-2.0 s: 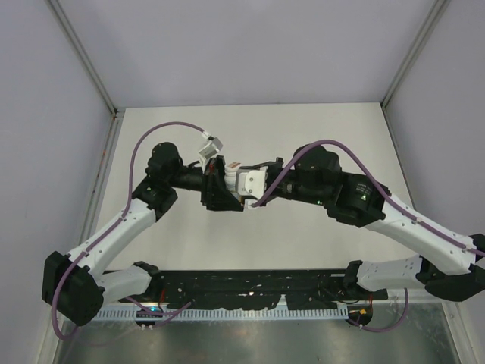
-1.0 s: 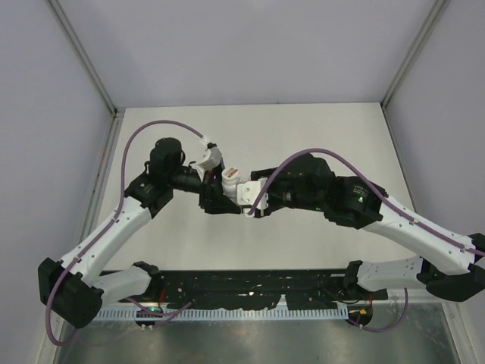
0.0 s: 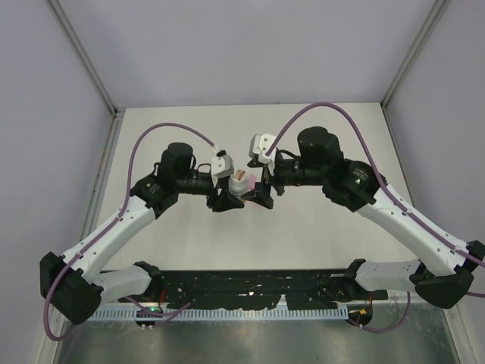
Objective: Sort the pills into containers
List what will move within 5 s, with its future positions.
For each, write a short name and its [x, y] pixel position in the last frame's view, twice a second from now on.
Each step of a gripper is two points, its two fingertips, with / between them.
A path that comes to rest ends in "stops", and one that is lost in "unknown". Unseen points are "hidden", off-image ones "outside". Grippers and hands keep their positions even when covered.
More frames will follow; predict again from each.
white-capped pill bottle: [239, 187] [241, 187] [241, 188] [241, 188] [241, 188] [242, 188] [246, 186] [260, 175] [285, 170] [295, 170] [303, 169]
robot's left gripper: [243, 189]/[245, 204] [245, 190]/[247, 206] [246, 191]/[247, 207] [246, 191]/[247, 207] [246, 191]/[247, 207] [245, 190]/[247, 206] [243, 184]/[247, 206] [237, 176]/[245, 201] [229, 173]/[239, 197] [226, 173]/[238, 197] [224, 171]/[237, 197]
robot's right gripper: [242, 196]/[247, 166] [239, 200]/[243, 170] [237, 198]/[241, 173] [237, 197]/[240, 174] [236, 196]/[239, 178] [238, 194]/[241, 177] [242, 191]/[245, 174] [255, 179]/[261, 163] [279, 169]/[291, 159] [295, 160]/[308, 155] [300, 163]/[313, 160]

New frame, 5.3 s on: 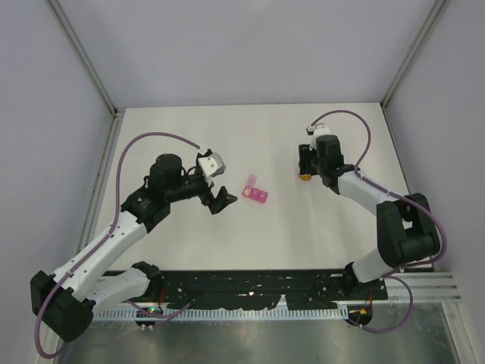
robot's left gripper: [224, 172]/[237, 197] [224, 171]/[238, 196] [223, 171]/[237, 196] [222, 171]/[236, 195] [220, 170]/[235, 195] [220, 170]/[235, 194] [219, 170]/[234, 194] [219, 169]/[234, 193] [216, 167]/[233, 188] [212, 167]/[231, 184] [201, 163]/[222, 177]
robot's right gripper: [301, 164]/[315, 162] [303, 166]/[317, 164] [303, 166]/[317, 165] [302, 169]/[318, 167] [302, 169]/[319, 167] [302, 168]/[321, 166] [302, 158]/[322, 156] [305, 151]/[327, 149] [312, 142]/[340, 138] [296, 157]/[319, 145] [268, 186]/[283, 165]

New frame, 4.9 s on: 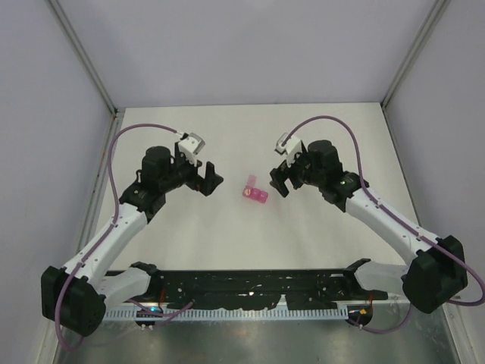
robot's left gripper: [202, 163]/[223, 178] [190, 161]/[212, 171] [188, 163]/[210, 171] [185, 164]/[207, 172] [187, 165]/[208, 173] stops
robot's right gripper: [271, 183]/[288, 163] [258, 194]/[270, 173] [258, 195]/[270, 174] [259, 197]/[271, 176] [258, 203]/[271, 183] [255, 202]/[268, 183] [254, 207]/[266, 191] [253, 209]/[263, 195] [257, 205]/[265, 194] stops

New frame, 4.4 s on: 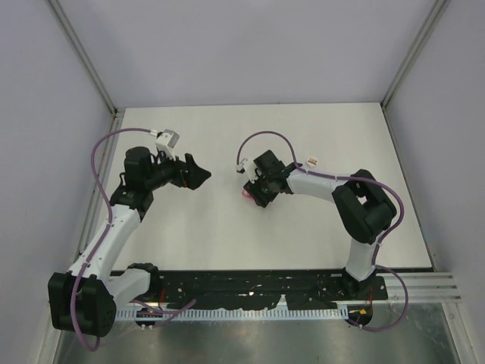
robot's left gripper: [191, 166]/[210, 172] [190, 166]/[209, 172] [193, 167]/[212, 174] [210, 170]/[226, 173] [227, 180]/[241, 182] [231, 180]/[242, 184] [236, 187]/[246, 193] [239, 190]/[247, 196] [236, 187]/[244, 192] [236, 183]/[245, 185] [237, 185]/[246, 184]

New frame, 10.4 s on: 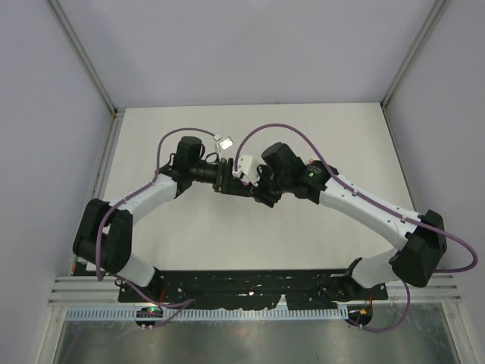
robot's right gripper: [257, 200]/[260, 187] [257, 201]/[261, 188] [258, 201]/[261, 188] [254, 205]/[260, 185] [255, 198]/[263, 175] [258, 187]/[265, 169] [253, 197]/[257, 184] [252, 198]/[253, 191] [252, 201]/[254, 190] [252, 204]/[253, 199] [252, 208]/[253, 197]

